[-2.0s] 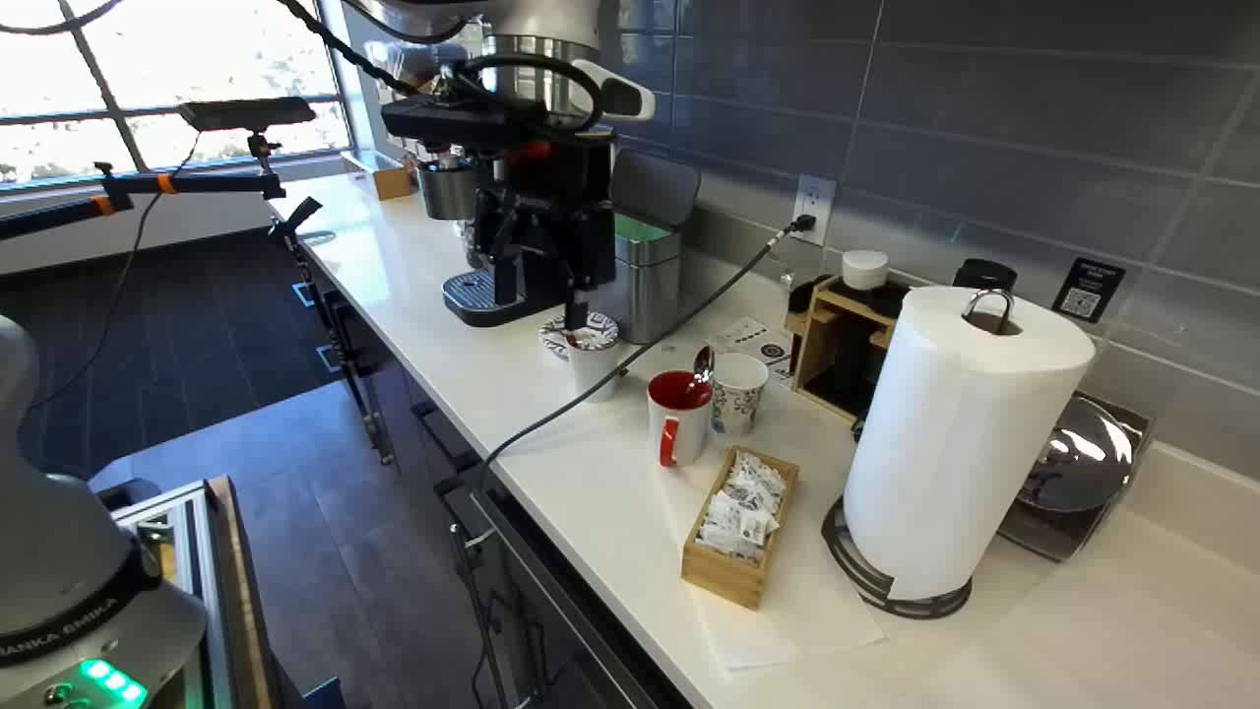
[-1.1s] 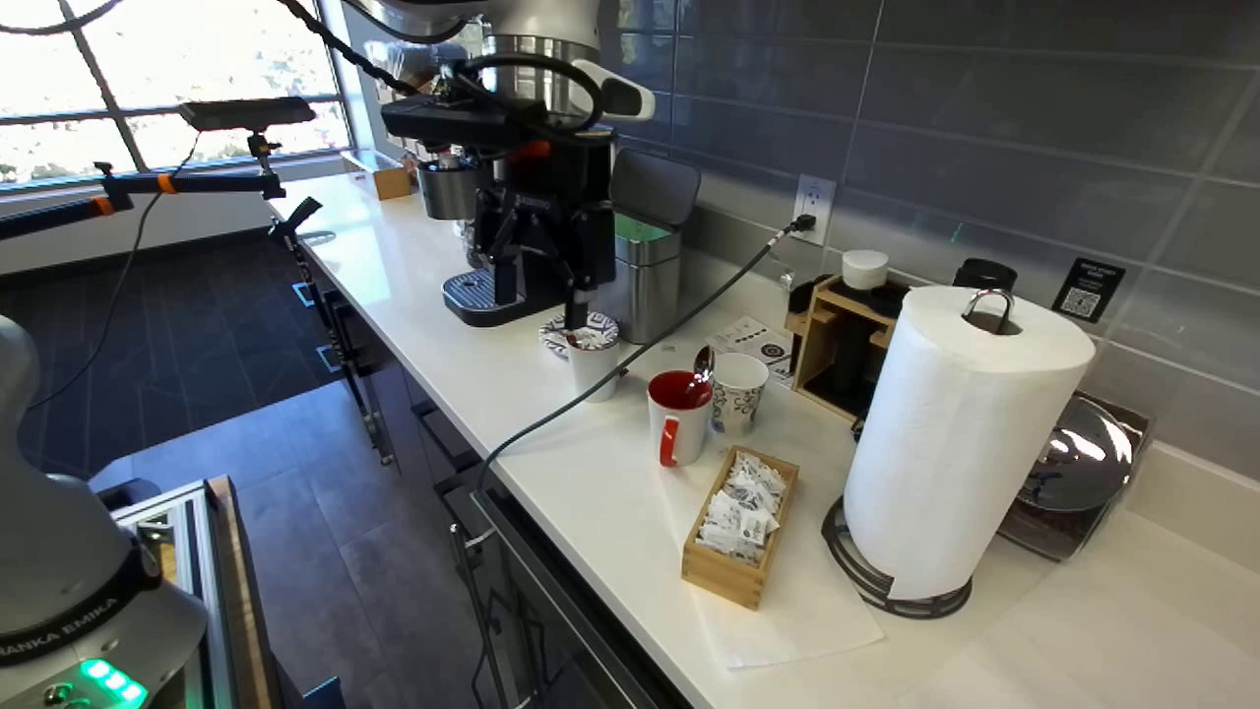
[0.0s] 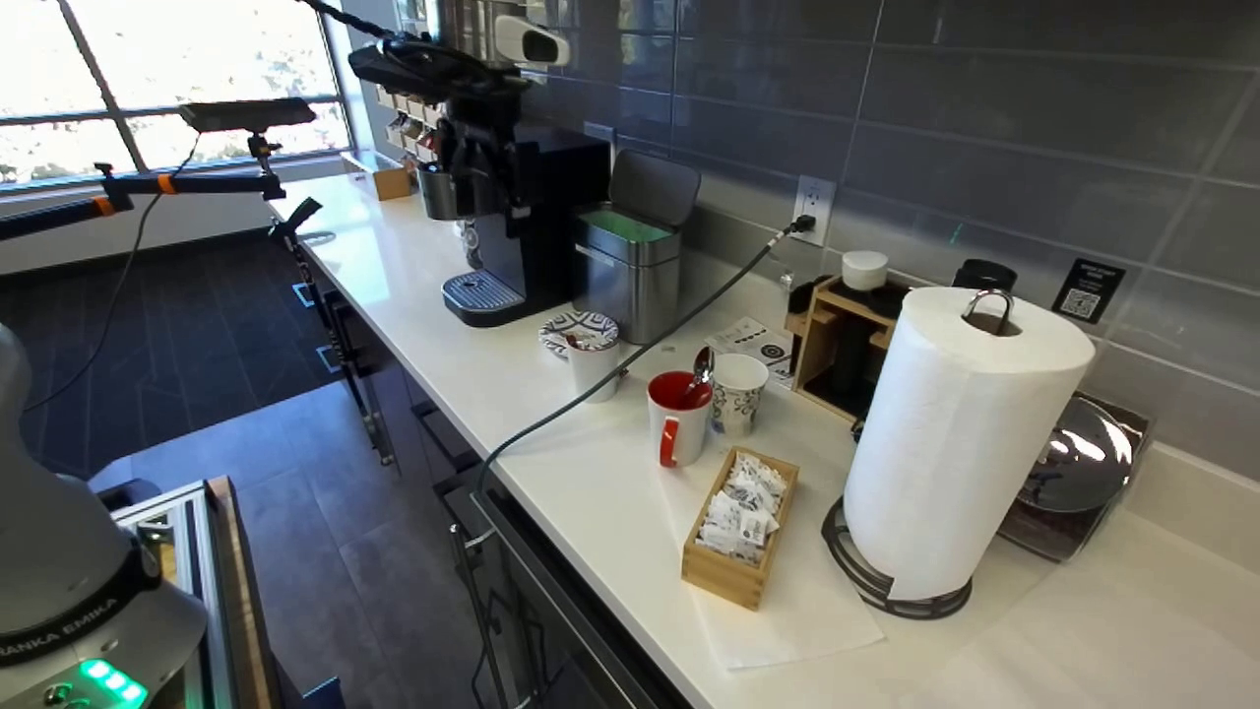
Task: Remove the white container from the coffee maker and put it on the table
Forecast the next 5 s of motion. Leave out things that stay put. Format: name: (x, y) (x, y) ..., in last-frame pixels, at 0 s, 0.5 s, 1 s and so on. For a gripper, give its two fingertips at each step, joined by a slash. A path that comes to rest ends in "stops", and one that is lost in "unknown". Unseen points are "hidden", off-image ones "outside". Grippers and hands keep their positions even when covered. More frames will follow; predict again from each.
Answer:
gripper: (515, 237)/(469, 216) (445, 175)/(404, 159) (449, 173)/(410, 154) (401, 131)/(369, 113) (400, 124)/(375, 118) (427, 116)/(401, 114) (426, 116)/(400, 114) (423, 122)/(400, 120) (419, 110)/(398, 104) (429, 129)/(410, 121) (447, 137)/(430, 130)

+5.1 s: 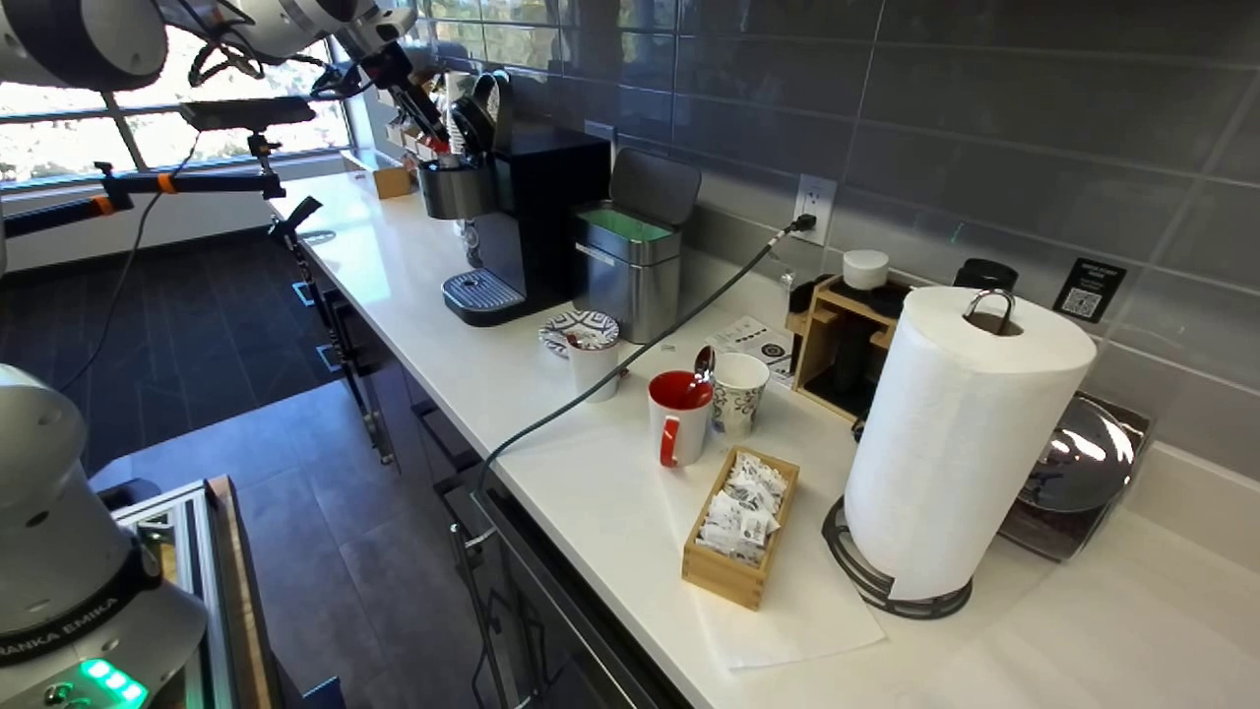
gripper: (448, 138)/(432, 131) (448, 146)/(433, 140) (451, 149)/(437, 143) (457, 154)/(445, 147) (458, 155)/(452, 151) (458, 150)/(454, 148) (447, 130)/(445, 128) (449, 132)/(441, 127) (455, 142)/(448, 137) stops

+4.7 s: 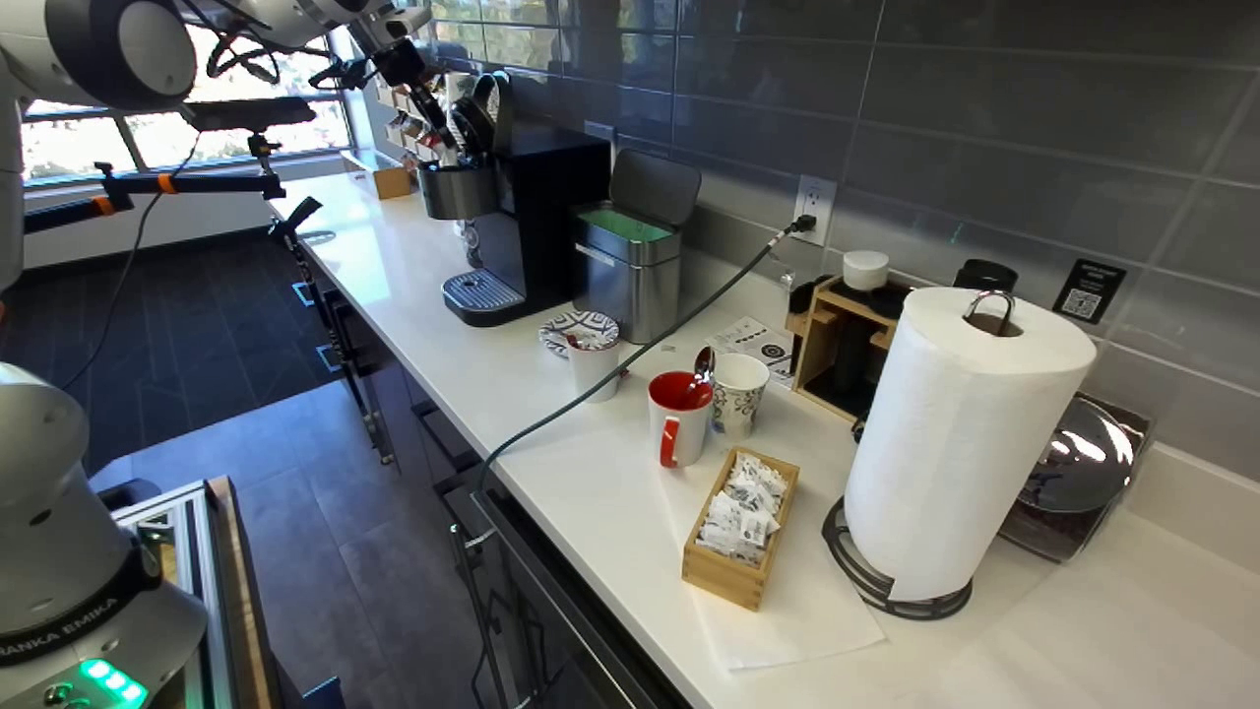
small white coffee pod: (447, 156) (442, 141) (426, 125) (419, 130) (417, 137) (447, 166) (447, 203) (422, 248) (413, 280) (428, 292) (454, 303)
gripper: (454, 143)/(454, 142) (453, 135)/(453, 134) (436, 105)/(435, 104) (432, 120)/(431, 119) (427, 126)/(427, 126) (460, 149)/(460, 148) (480, 188)/(479, 187) (434, 239)/(433, 237) (428, 273)/(427, 271) (435, 273)/(434, 271) (473, 309)/(473, 307)

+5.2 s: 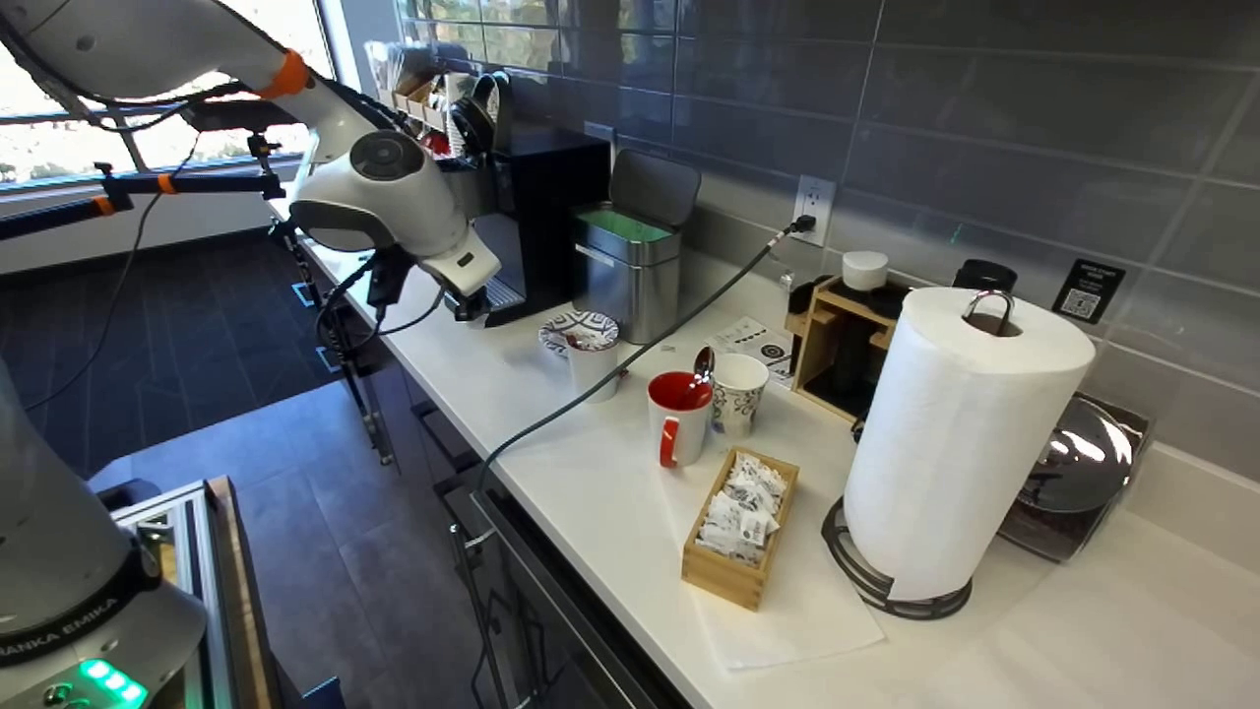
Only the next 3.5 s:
small white coffee pod: (469, 307) (483, 316) (480, 327) (483, 333) (492, 343) stops
gripper: (484, 311)/(484, 308) (489, 311)/(489, 308) (484, 326)/(484, 323) (488, 325)/(488, 323) (498, 340)/(498, 337) (505, 362)/(506, 337) (478, 406)/(479, 365) (466, 407)/(449, 367)

